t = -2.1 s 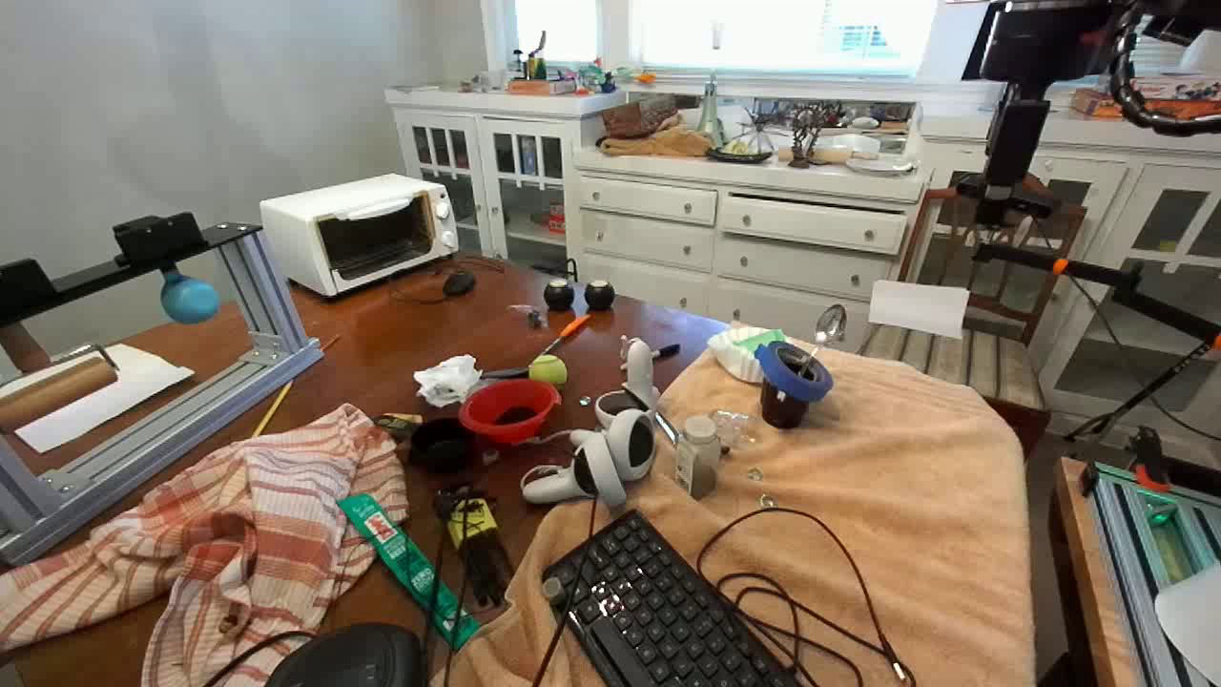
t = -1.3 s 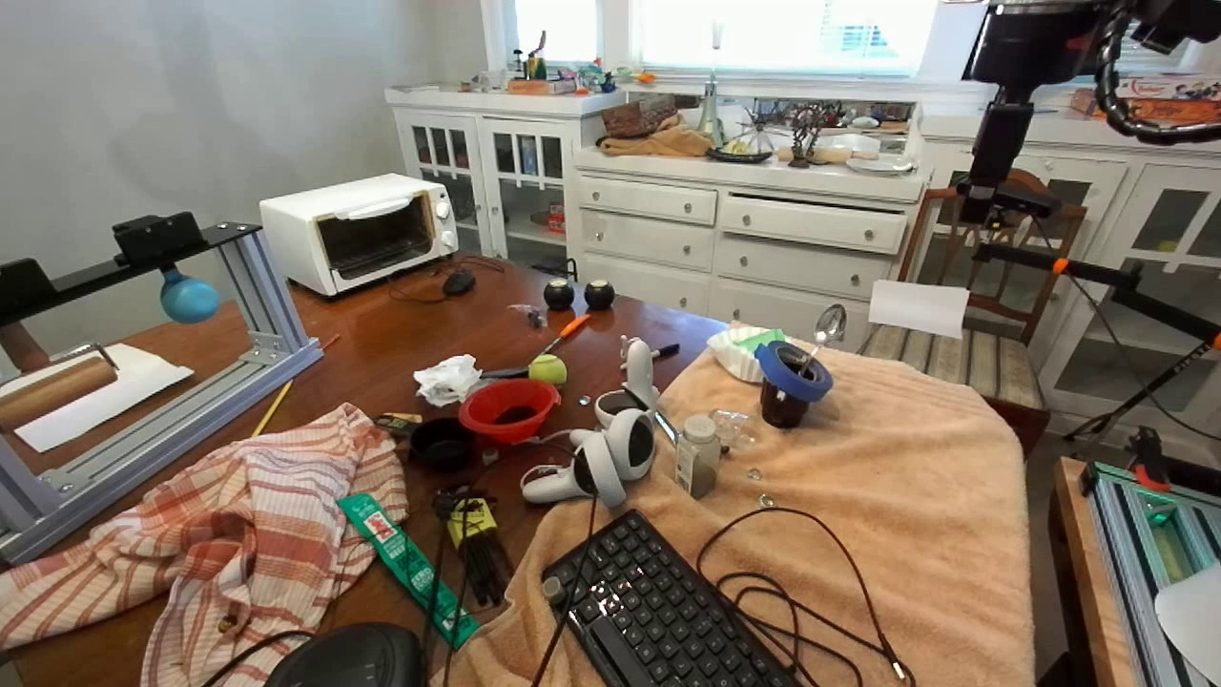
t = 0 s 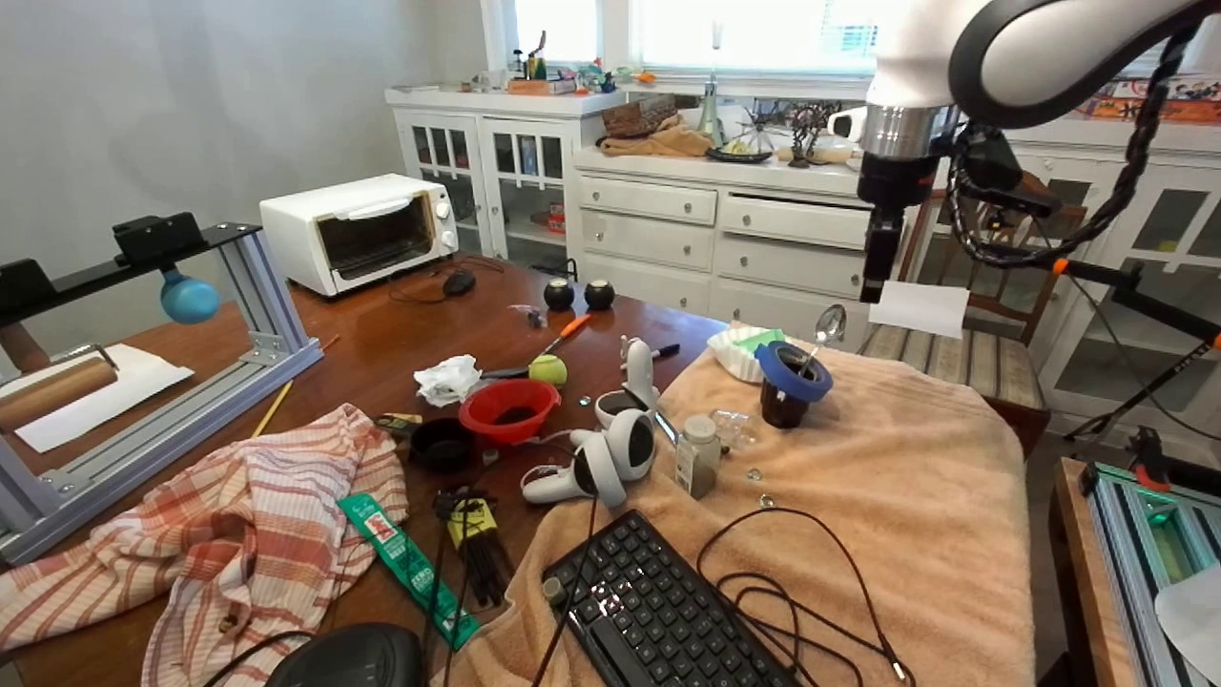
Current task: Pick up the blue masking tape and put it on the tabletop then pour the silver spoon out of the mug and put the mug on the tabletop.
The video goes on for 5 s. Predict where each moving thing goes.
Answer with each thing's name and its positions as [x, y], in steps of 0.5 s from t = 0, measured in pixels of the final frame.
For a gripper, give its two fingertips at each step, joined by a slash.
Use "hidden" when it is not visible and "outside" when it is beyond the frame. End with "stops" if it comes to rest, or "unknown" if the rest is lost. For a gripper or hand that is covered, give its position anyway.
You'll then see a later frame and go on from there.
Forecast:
blue masking tape: [794, 370] [794, 370] [794, 370] [794, 370] [794, 370] [794, 370] [794, 370] [797, 370] [803, 367] [827, 344] [845, 303]
gripper: [874, 266]/[870, 300] [816, 307]/[823, 342] [803, 337]/[816, 369] [804, 351]/[811, 381] [819, 355]/[815, 383] [813, 354]/[812, 384] [811, 362]/[811, 395] [808, 380]/[808, 401] [802, 383]/[803, 392] [834, 361]/[834, 370] [862, 321]/[863, 330]

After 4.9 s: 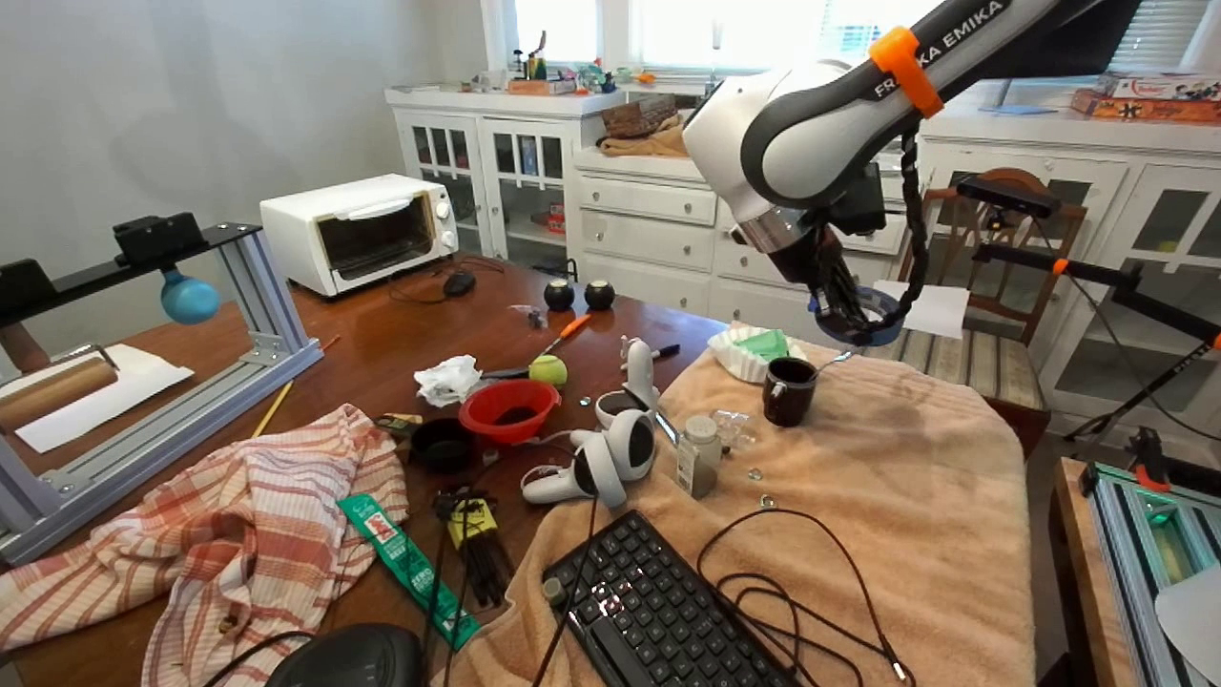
blue masking tape: [857, 315] [814, 273] [776, 250] [743, 260] [704, 277] [666, 308] [667, 340] [676, 363] [685, 380] stops
gripper: [864, 332]/[864, 341] [820, 290]/[820, 300] [788, 264]/[793, 273] [749, 276]/[756, 284] [713, 286]/[721, 293] [679, 324]/[688, 329] [679, 357]/[688, 361] [697, 366]/[704, 369] [694, 355]/[717, 366] [680, 336]/[721, 351] [682, 362]/[738, 372]

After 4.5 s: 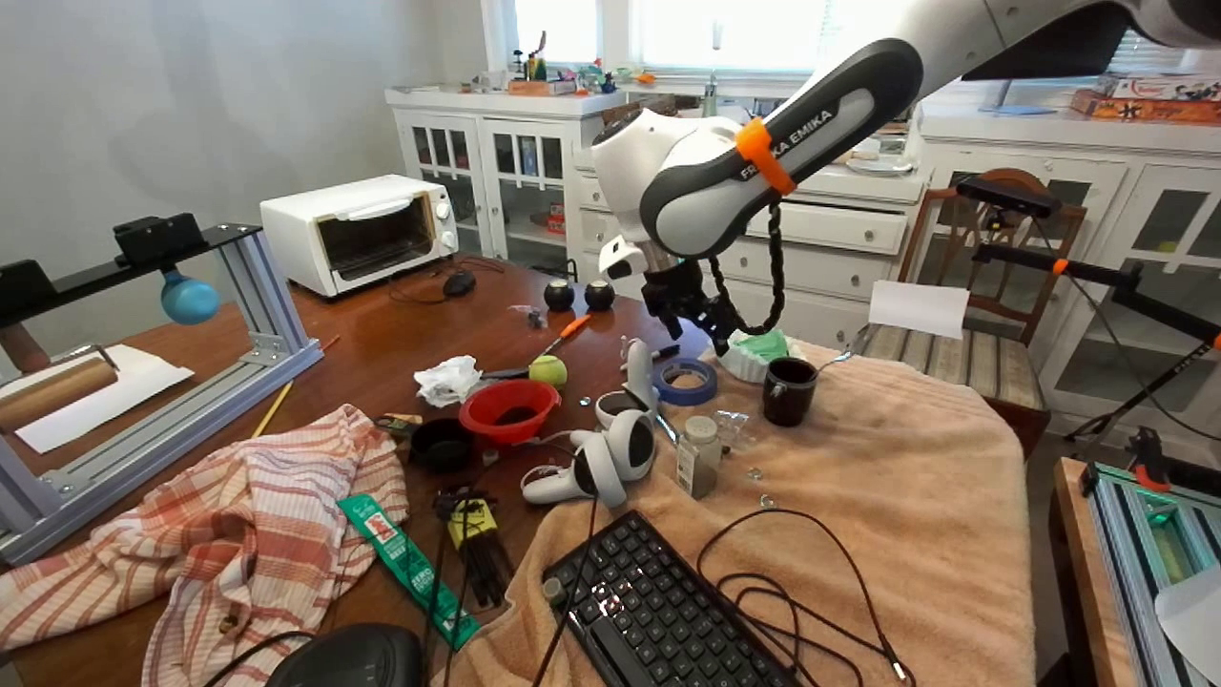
gripper: [679, 336]/[722, 350] [682, 365]/[739, 375] [703, 392]/[764, 399] [724, 386]/[787, 398] [737, 388]/[800, 402] [745, 388]/[807, 401] [754, 390]/[812, 402] [770, 406]/[793, 411] [775, 406]/[784, 409] [768, 402]/[778, 405] [775, 420]/[786, 423]

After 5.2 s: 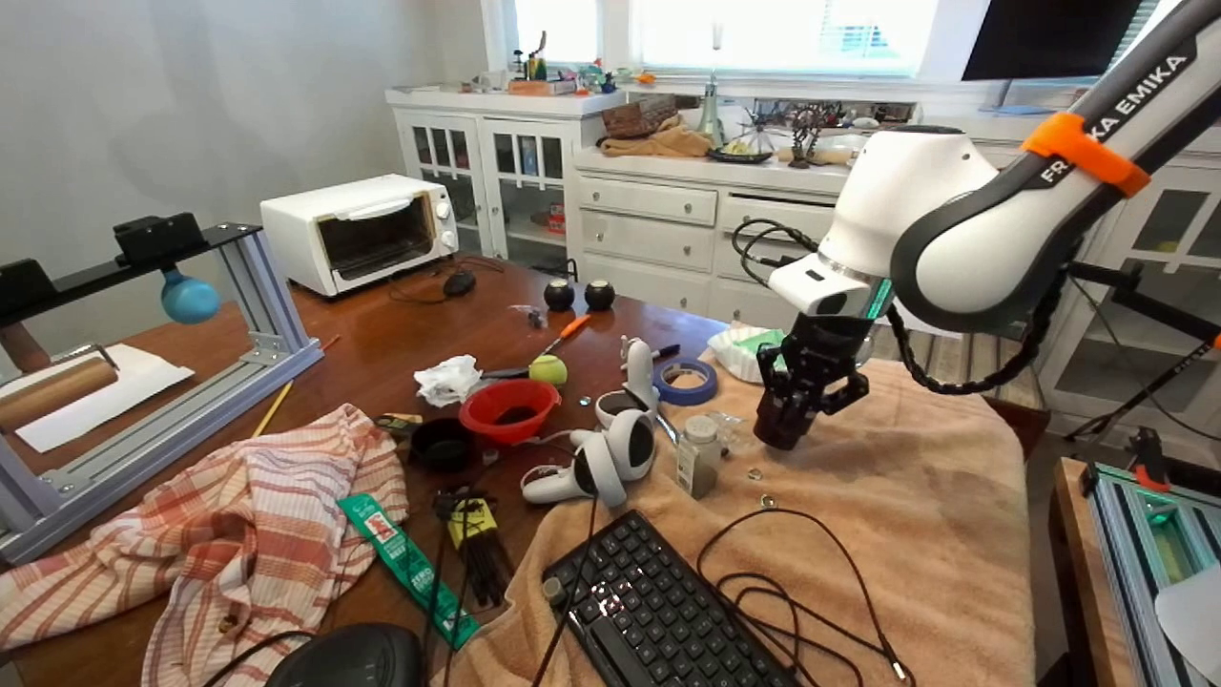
dark brown mug: [784, 416] [782, 406] [779, 407] [789, 417] [815, 427] [828, 441] [808, 447] [779, 440] [764, 424] [774, 402] [782, 381]
silver spoon: hidden hidden hidden hidden [821, 390] [827, 400] [806, 413] [788, 415] stops
gripper: [779, 423]/[790, 427] [785, 402]/[796, 406] [789, 417]/[800, 422] [807, 415]/[819, 420] [839, 418]/[851, 423] [860, 434]/[872, 438] [829, 440]/[838, 444] [802, 438]/[811, 441] [775, 428]/[785, 432] [782, 410]/[793, 414] [779, 386]/[790, 390]

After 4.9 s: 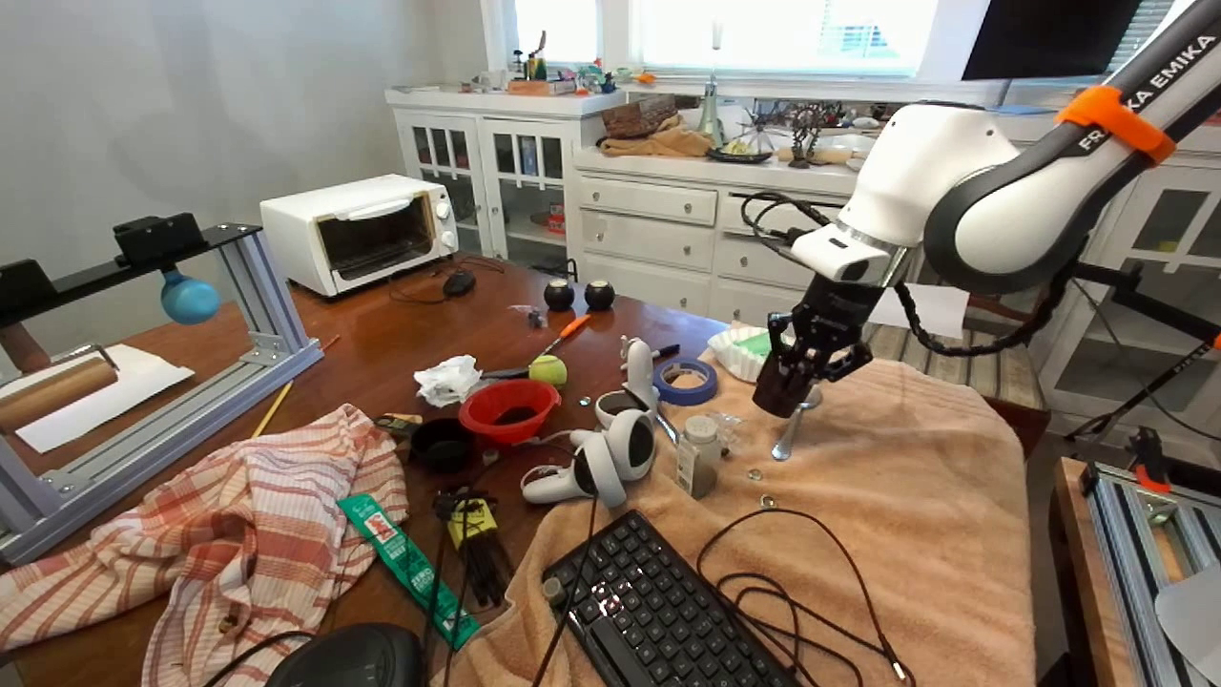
dark brown mug: [782, 384] [785, 363] [798, 346] [805, 344] [793, 354] [792, 365] [779, 375] [769, 381] [760, 385] [752, 389] [752, 389]
gripper: [782, 392]/[792, 396] [770, 353]/[780, 356] [779, 361]/[789, 364] [793, 358]/[803, 360] [771, 371]/[781, 373] [778, 378]/[788, 380] [768, 392]/[778, 393] [755, 397]/[766, 397] [746, 401]/[756, 402] [743, 406]/[753, 407] [730, 405]/[763, 408]

